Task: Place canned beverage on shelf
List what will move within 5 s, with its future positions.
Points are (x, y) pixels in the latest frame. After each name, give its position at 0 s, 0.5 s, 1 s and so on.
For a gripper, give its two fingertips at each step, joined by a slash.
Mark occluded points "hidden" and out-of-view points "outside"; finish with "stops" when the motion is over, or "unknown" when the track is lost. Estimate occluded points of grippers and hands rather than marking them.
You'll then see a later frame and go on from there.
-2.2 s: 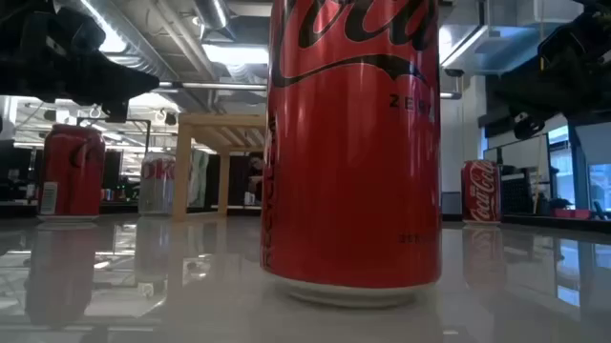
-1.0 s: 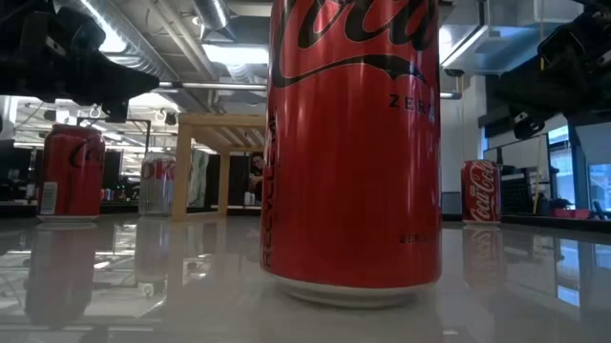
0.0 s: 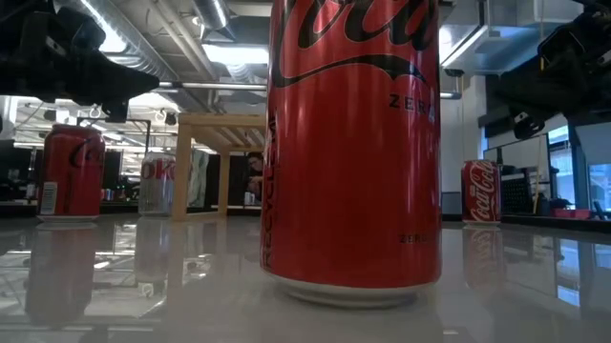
robot's left gripper: (159, 85)/(159, 85) (164, 49)/(164, 49) (169, 28)/(169, 28) (173, 37)/(175, 33) (153, 58)/(165, 42) (87, 97)/(111, 94) (76, 108)/(100, 111) (61, 132)/(84, 137) (71, 131)/(92, 134) (94, 114)/(107, 110) (116, 117)/(136, 110)
robot's right gripper: (494, 95)/(492, 97) (492, 90)/(489, 92) (477, 68)/(476, 70) (480, 56)/(479, 58) (488, 38)/(478, 50) (493, 37)/(472, 62) stops

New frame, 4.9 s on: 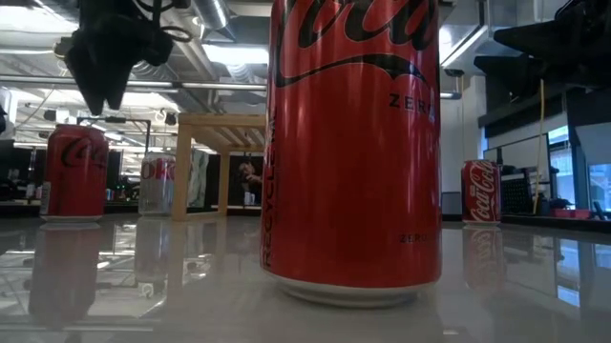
red Coke Zero can: (74, 173) (74, 173) (74, 173) (74, 173) (74, 173) (74, 173) (90, 149) (112, 116) (169, 86) (240, 58) (237, 79)
robot's left gripper: (100, 116)/(119, 110) (120, 120)/(138, 115) (113, 126)/(133, 123) (105, 115)/(124, 108) (83, 110)/(105, 115) (72, 138)/(92, 146) (74, 166)/(87, 169) (97, 125)/(97, 120) (178, 43)/(180, 27) (240, 56)/(245, 47) (232, 80)/(235, 75)
robot's right gripper: (492, 37)/(472, 62) (492, 37)/(472, 62) (492, 37)/(472, 62) (488, 41)/(471, 65) (488, 41)/(471, 65) (490, 38)/(472, 62) (490, 37)/(472, 62) (481, 49)/(470, 70) (483, 43)/(471, 64) (481, 48)/(470, 69) (477, 79)/(468, 91)

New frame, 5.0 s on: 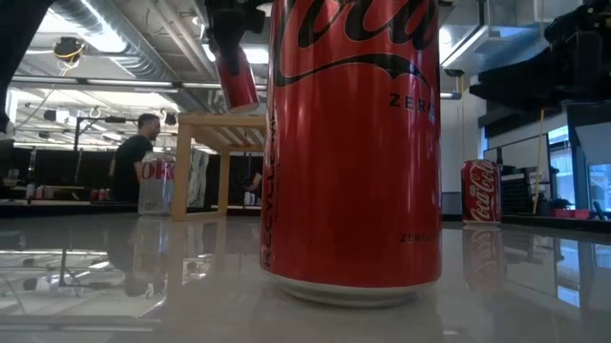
red Coke Zero can: (237, 81) (239, 85) (242, 89) (232, 82) (214, 80) (212, 85) (217, 87) (216, 87) (217, 87) (225, 88) (233, 90)
robot's left gripper: (231, 81)/(235, 76) (230, 92)/(235, 87) (236, 91)/(241, 85) (232, 80)/(240, 71) (207, 83)/(215, 73) (216, 89)/(224, 78) (225, 88)/(230, 78) (220, 87)/(228, 80) (230, 85)/(232, 79) (243, 85)/(241, 78) (244, 85)/(243, 81)
robot's right gripper: (477, 81)/(468, 92) (477, 72)/(468, 81) (477, 70)/(469, 78) (477, 70)/(469, 79) (477, 67)/(469, 76) (478, 64)/(470, 73) (478, 64)/(470, 73) (478, 64)/(470, 73) (478, 60)/(470, 69) (478, 60)/(469, 74) (478, 59)/(469, 74)

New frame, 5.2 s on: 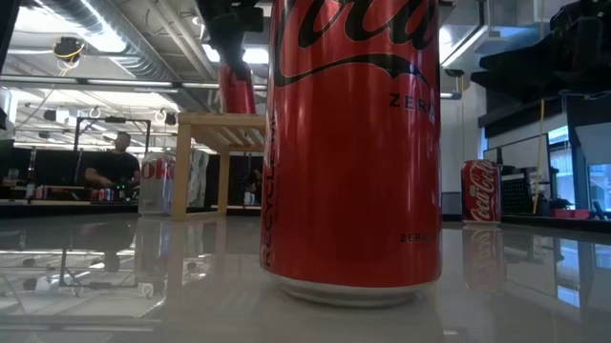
robot's left gripper: (245, 85)/(245, 79) (244, 85)/(244, 78) (234, 82)/(237, 80) (239, 41)/(242, 28) (242, 5)/outside (248, 38)/(249, 8) (248, 102)/(254, 89) (270, 146)/(267, 136) (287, 134)/(271, 106) (282, 153)/(278, 134) (282, 174)/(281, 164)
robot's right gripper: (478, 64)/(469, 78) (478, 63)/(469, 78) (478, 61)/(469, 76) (492, 45)/(472, 63) (497, 39)/(474, 59) (488, 76)/(465, 97) (475, 50)/(452, 78) (422, 34)/(404, 65) (356, 40)/(347, 69) (313, 94)/(316, 107) (313, 101)/(317, 112)

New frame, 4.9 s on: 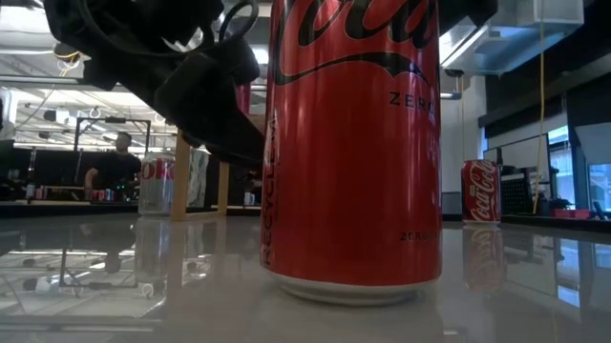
robot's left gripper: (281, 175)/(280, 164) (281, 174)/(281, 165) (282, 174)/(281, 164) (281, 174)/(280, 163) (281, 174)/(278, 162) (280, 174)/(279, 162) (248, 143)/(237, 127) (216, 125)/(203, 112) stops
robot's right gripper: (313, 100)/(317, 111) (308, 125)/(313, 134) (310, 131)/(314, 139) (306, 121)/(309, 132) (309, 86)/(313, 106) (310, 130)/(314, 140) (304, 130)/(307, 138) (274, 15)/(279, 32) (284, 18)/(294, 31) (273, 61)/(282, 71) (271, 66)/(279, 75)

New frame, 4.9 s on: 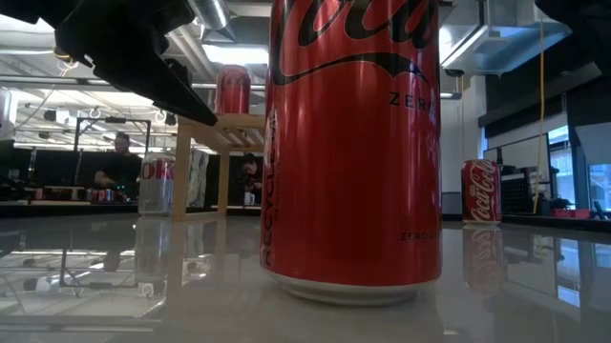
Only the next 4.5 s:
red Coke Zero can: (351, 144) (351, 144) (351, 144) (351, 144) (351, 144) (351, 144) (351, 144) (351, 144) (348, 143) (330, 144)
robot's left gripper: (217, 124)/(202, 113) (217, 124)/(202, 113) (217, 125)/(199, 112) (226, 112)/(207, 91) (236, 124)/(218, 93) (208, 177)/(165, 140) (198, 173)/(127, 121) (269, 219)/(211, 180) (297, 231)/(287, 216) (254, 214)/(240, 212)
robot's right gripper: (273, 64)/(281, 72) (267, 68)/(277, 78) (286, 41)/(295, 56) (336, 3)/(331, 36) outside outside outside/(452, 77) (471, 164)/(425, 180) (410, 123)/(388, 164) (493, 93)/(416, 171)

